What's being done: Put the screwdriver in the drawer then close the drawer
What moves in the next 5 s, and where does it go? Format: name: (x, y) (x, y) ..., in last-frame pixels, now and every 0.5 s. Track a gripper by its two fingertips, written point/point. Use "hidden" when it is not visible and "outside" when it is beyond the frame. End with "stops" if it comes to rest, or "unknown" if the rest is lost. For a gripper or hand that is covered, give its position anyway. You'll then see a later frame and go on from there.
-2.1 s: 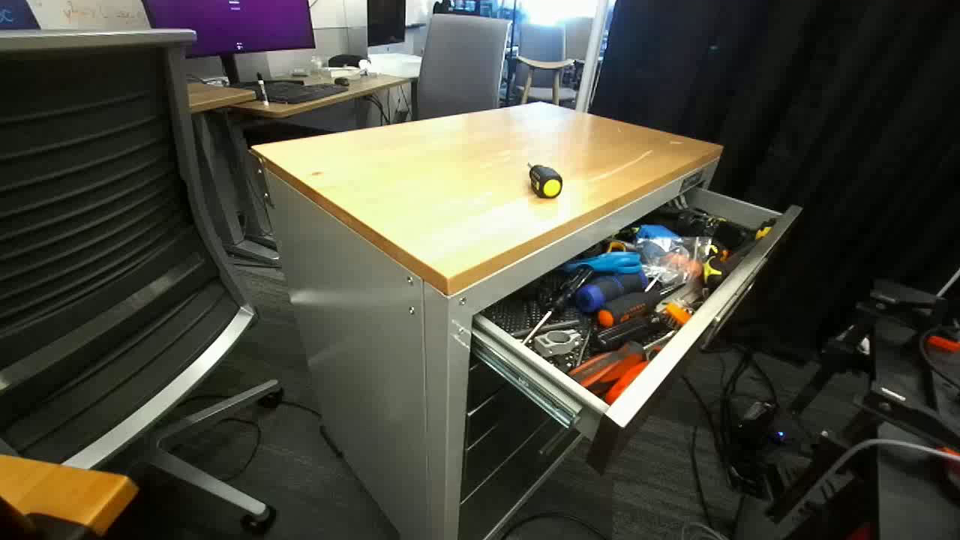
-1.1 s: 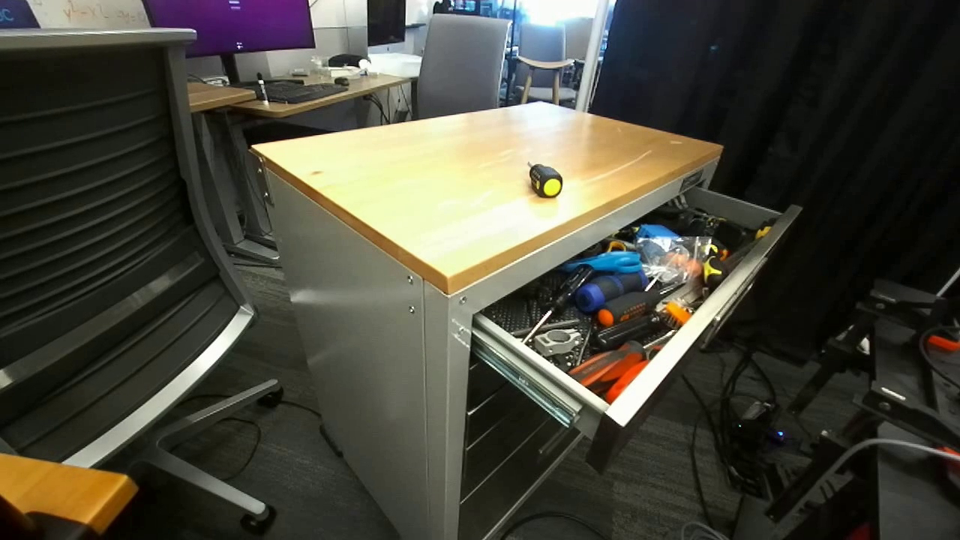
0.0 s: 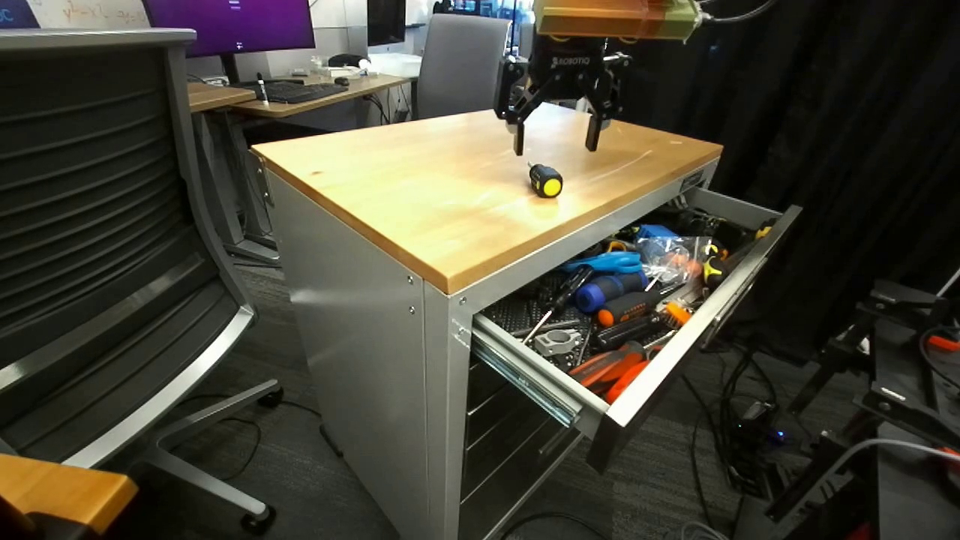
stubby black and yellow screwdriver: (545, 180) (541, 178) (547, 177) (556, 177) (556, 178) (552, 178) (553, 176) (585, 162) (659, 161) (666, 211) (672, 261)
gripper: (585, 150)/(519, 155) (552, 171)/(507, 174) (551, 174)/(536, 176) (563, 161)/(526, 165) (602, 144)/(534, 156) (600, 167)/(533, 179) (571, 188)/(540, 193) (597, 163)/(571, 168) (684, 173)/(648, 181) (761, 191)/(673, 205) (849, 244)/(771, 265)

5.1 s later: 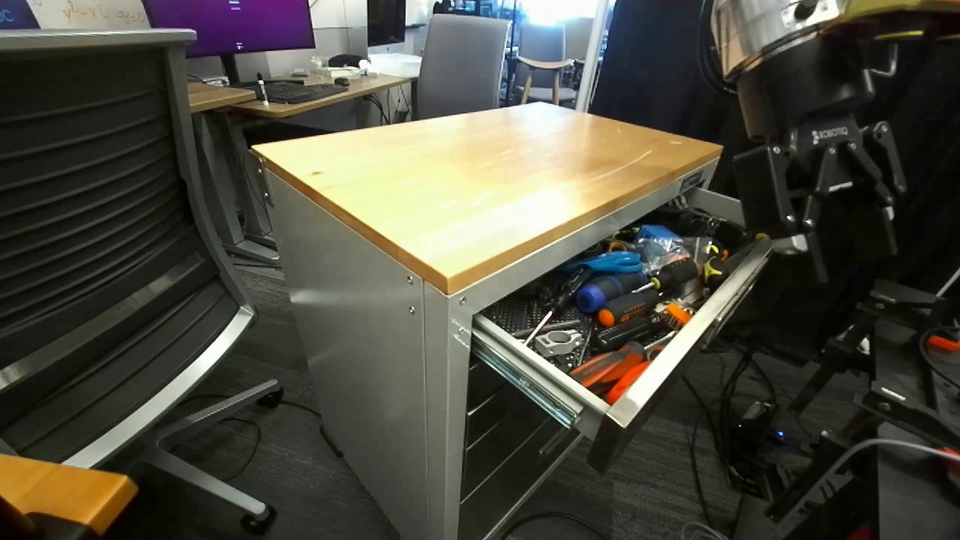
metal tool drawer with black front: (639, 301) (639, 301) (639, 301) (635, 301) (628, 300) (621, 299) (608, 295) (594, 291) (581, 287) stops
gripper: (874, 257)/(809, 283) (877, 302)/(869, 322) (753, 312)/(753, 313) (734, 328)/(734, 329) (715, 330)/(715, 331) (700, 326)/(700, 326) (633, 316)/(633, 316) (573, 306)/(573, 307) (550, 307)/(550, 308) (568, 250)/(546, 267) (641, 75)/(580, 91)

